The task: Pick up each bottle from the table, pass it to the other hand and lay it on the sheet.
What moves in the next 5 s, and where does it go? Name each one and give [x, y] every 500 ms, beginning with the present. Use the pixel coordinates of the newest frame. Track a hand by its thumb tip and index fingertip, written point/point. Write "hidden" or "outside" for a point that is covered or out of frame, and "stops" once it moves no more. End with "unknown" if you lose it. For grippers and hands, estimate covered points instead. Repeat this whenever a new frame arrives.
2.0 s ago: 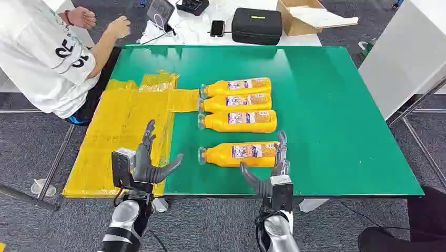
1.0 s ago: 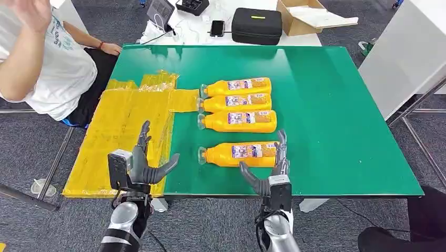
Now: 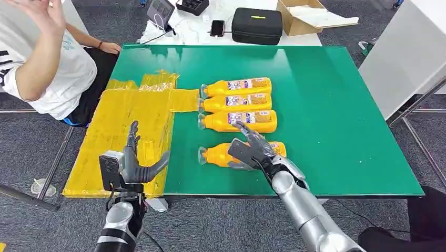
orange detergent bottle: [243, 155] [243, 155] [243, 155] [238, 154] [231, 152] [233, 122] [227, 132] [206, 139] [191, 146] [188, 152] [188, 155]
left robot hand: [168, 152]/[137, 122] [169, 151]/[138, 121] [169, 149]/[138, 120] [170, 149]/[139, 120] [171, 149]/[140, 121] [167, 145]/[138, 118] [184, 149]/[160, 111] [199, 158]/[178, 118] [201, 163]/[188, 124] [202, 165]/[189, 125] [202, 162]/[188, 128]
right robot hand: [229, 164]/[235, 123] [242, 167]/[240, 129] [254, 169]/[245, 135] [251, 170]/[242, 137] [243, 169]/[237, 139] [235, 145]/[249, 111] [228, 156]/[243, 125] [212, 166]/[223, 131] [198, 174]/[206, 136] [193, 178]/[201, 142] [190, 180]/[199, 145]
human hand (seated person's right) on the left: [59, 0]/[40, 0] [75, 3]/[56, 3] [92, 5]/[72, 7] [97, 23]/[86, 22] [98, 44]/[100, 40] [100, 53]/[107, 47] [98, 53]/[107, 53] [102, 42]/[117, 49] [104, 48]/[117, 52] [102, 55]/[112, 59] [142, 73]/[154, 81]

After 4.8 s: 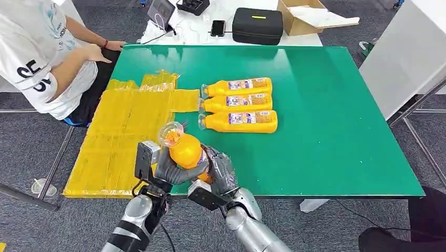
orange detergent bottle: [190, 155] [185, 156] [187, 155] [177, 149] [128, 125] [116, 111] [127, 127] [134, 140] [136, 146] [137, 149] [137, 151]
orange detergent bottle: [239, 121] [239, 121] [247, 138] [253, 152] stops
left robot hand: [207, 163]/[187, 125] [194, 161]/[190, 134] [198, 160]/[191, 132] [190, 151]/[179, 125] [139, 117]/[121, 99] [134, 122]/[133, 88] [146, 136]/[149, 111] [154, 148]/[160, 128] [156, 157]/[163, 132] [159, 165]/[166, 131] [162, 164]/[167, 133]
right robot hand: [192, 180]/[201, 145] [187, 180]/[197, 145] [186, 183]/[199, 140] [190, 182]/[205, 133] [214, 162]/[224, 122] [236, 155]/[239, 104] [210, 159]/[227, 107] [191, 163]/[215, 111] [184, 167]/[206, 115] [182, 169]/[203, 118] [182, 169]/[202, 118]
human hand (seated person's right) on the left: [102, 54]/[111, 62] [202, 101]/[219, 109] [211, 124]/[226, 134] [190, 119]/[203, 127] [91, 29]/[97, 29] [82, 29]/[83, 35] [84, 29]/[88, 36] [84, 30]/[91, 36] stops
bystander's hand at right: outside outside outside outside outside [439, 207]/[435, 216] [431, 211]/[427, 219] [428, 215]/[424, 222] [433, 218]/[430, 224] [440, 226]/[437, 232] [442, 219]/[436, 226]

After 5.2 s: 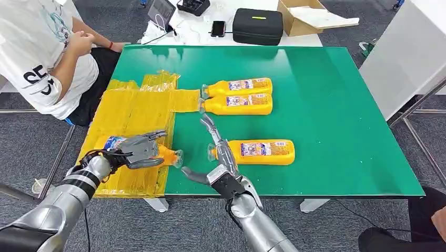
orange detergent bottle: [137, 151] [137, 151] [137, 125] [136, 100] [136, 74] [139, 75] stops
orange detergent bottle: [253, 152] [253, 152] [253, 152] [253, 151] [253, 151] [252, 150] [246, 145] [234, 126] [257, 114] [236, 126] [203, 132]
orange detergent bottle: [237, 104] [237, 104] [237, 104] [237, 104] [237, 104] [237, 104] [237, 105] [241, 131] [248, 149] stops
left robot hand: [163, 161]/[167, 134] [152, 130]/[144, 104] [143, 127]/[122, 102] [134, 125]/[100, 100] [125, 122]/[78, 97] [130, 123]/[87, 99] [137, 124]/[97, 100] [146, 126]/[110, 100] [161, 135]/[139, 100] [187, 158]/[177, 109] [199, 162]/[190, 119]
right robot hand: [183, 169]/[202, 118] [183, 170]/[201, 120] [205, 169]/[217, 123] [227, 168]/[233, 126] [249, 167]/[249, 129] [256, 165]/[254, 131] [253, 161]/[252, 132] [241, 146]/[250, 116] [256, 138]/[277, 108] [236, 149]/[254, 120] [205, 156]/[221, 126]
human hand (seated person's right) on the left: [84, 32]/[93, 36] [84, 31]/[93, 36] [97, 44]/[104, 49] [110, 56]/[115, 63] [123, 69]/[125, 77] [183, 82]/[187, 93] [213, 93]/[211, 109] [219, 123]/[215, 137] [226, 145]/[223, 157] [194, 79]/[199, 90] [88, 29]/[98, 32]
bystander's hand at right: [440, 211]/[433, 219] outside outside outside [445, 228]/[441, 233] [445, 229]/[442, 234] outside outside outside outside outside

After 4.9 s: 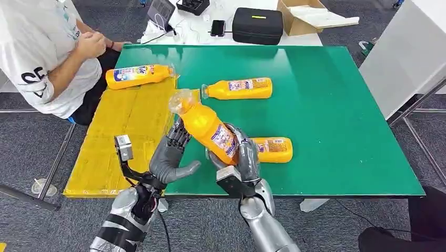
orange detergent bottle: [208, 129] [183, 141] [178, 148] [179, 147] [171, 140] [137, 117] [110, 113] [131, 137] [136, 144] stops
left robot hand: [199, 163]/[190, 118] [197, 160]/[192, 120] [187, 154]/[185, 120] [190, 151]/[186, 126] [184, 141]/[179, 118] [154, 112]/[140, 92] [133, 112]/[118, 88] [151, 144]/[152, 123] [157, 156]/[161, 131] [159, 162]/[164, 132] [158, 164]/[160, 131]
right robot hand: [208, 152]/[226, 124] [193, 171]/[201, 135] [186, 173]/[194, 139] [183, 173]/[197, 139] [182, 175]/[205, 131] [201, 160]/[216, 119] [223, 152]/[234, 108] [227, 152]/[234, 103] [225, 152]/[229, 104] [221, 152]/[222, 106] [218, 152]/[219, 109]
human hand (seated person's right) on the left: [93, 33]/[104, 37] [68, 13]/[77, 13] [50, 0]/[59, 0] [58, 7]/[69, 8] [73, 36]/[82, 42] [77, 39]/[86, 46] [79, 40]/[88, 47] [76, 40]/[86, 47] [84, 66]/[90, 75] [96, 99]/[96, 110] [106, 121]/[102, 134]
human hand (seated person's left) on the right: [128, 42]/[131, 45] [128, 41]/[130, 44] [126, 41]/[129, 44] [134, 18]/[139, 20] [149, 8]/[154, 2] [149, 6]/[155, 2] [146, 11]/[151, 9] [128, 38]/[130, 41] [124, 46]/[125, 51] [124, 49]/[125, 54] [123, 51]/[124, 56]
bystander's hand at right: outside outside outside outside outside outside [435, 217]/[432, 225] [425, 217]/[421, 224] [429, 216]/[425, 225] [437, 216]/[432, 227] [443, 216]/[437, 229]

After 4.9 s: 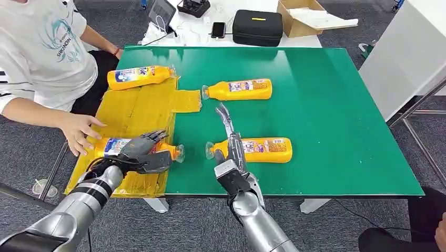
orange detergent bottle: [138, 150] [139, 122] [139, 94] [139, 86] stops
orange detergent bottle: [251, 150] [251, 150] [251, 150] [253, 147] [253, 147] [253, 147] [252, 147] [249, 140] [237, 115] [228, 125] [207, 135]
left robot hand: [161, 168]/[167, 134] [144, 149]/[132, 121] [127, 130]/[98, 108] [128, 130]/[93, 105] [130, 130]/[96, 106] [132, 132]/[100, 108] [137, 133]/[105, 108] [143, 133]/[113, 109] [156, 137]/[133, 109] [175, 147]/[163, 109] [192, 156]/[188, 112]
right robot hand: [217, 152]/[217, 108] [222, 154]/[227, 113] [228, 156]/[236, 118] [240, 162]/[243, 125] [245, 162]/[245, 126] [261, 163]/[256, 127] [263, 162]/[260, 131] [261, 157]/[262, 129] [245, 140]/[260, 110] [234, 152]/[252, 123] [212, 163]/[229, 133]
human hand (seated person's right) on the left: [105, 125]/[101, 138] [109, 104]/[106, 117] [112, 84]/[111, 95] [111, 77]/[112, 88] [91, 68]/[98, 75] [93, 58]/[99, 64] [91, 50]/[96, 57] [90, 42]/[94, 50] [89, 40]/[94, 49] stops

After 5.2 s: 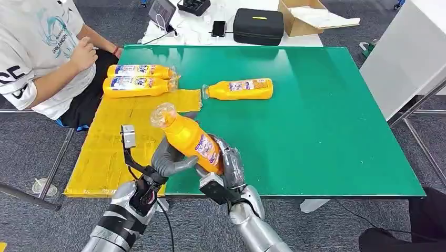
orange detergent bottle: [190, 139] [185, 143] [183, 147] [181, 149] [181, 150] [180, 149] [181, 147] [182, 146] [183, 144] [172, 136] [105, 104]
orange detergent bottle: [238, 88] [238, 88] [238, 88] [249, 107] [255, 146] [255, 152] stops
left robot hand: [197, 159]/[194, 114] [194, 158]/[192, 117] [194, 158]/[191, 119] [193, 159]/[192, 119] [193, 159]/[192, 119] [191, 157]/[190, 119] [187, 156]/[186, 118] [189, 154]/[187, 122] [192, 152]/[190, 123] [180, 134]/[174, 107] [125, 98]/[98, 81]
right robot hand: [197, 168]/[211, 136] [191, 171]/[205, 140] [189, 174]/[201, 143] [188, 176]/[200, 145] [188, 176]/[199, 145] [188, 176]/[199, 145] [187, 175]/[199, 143] [186, 175]/[201, 142] [183, 178]/[201, 133] [188, 162]/[208, 121] [241, 143]/[249, 97]
human hand (seated person's right) on the left: [88, 38]/[93, 45] [89, 38]/[93, 45] [174, 61]/[176, 70] [227, 94]/[228, 106] [233, 132]/[234, 145] [232, 131]/[233, 142] [208, 85]/[213, 92] [123, 50]/[131, 55] [70, 24]/[79, 28] [68, 25]/[79, 30] [71, 29]/[80, 33]

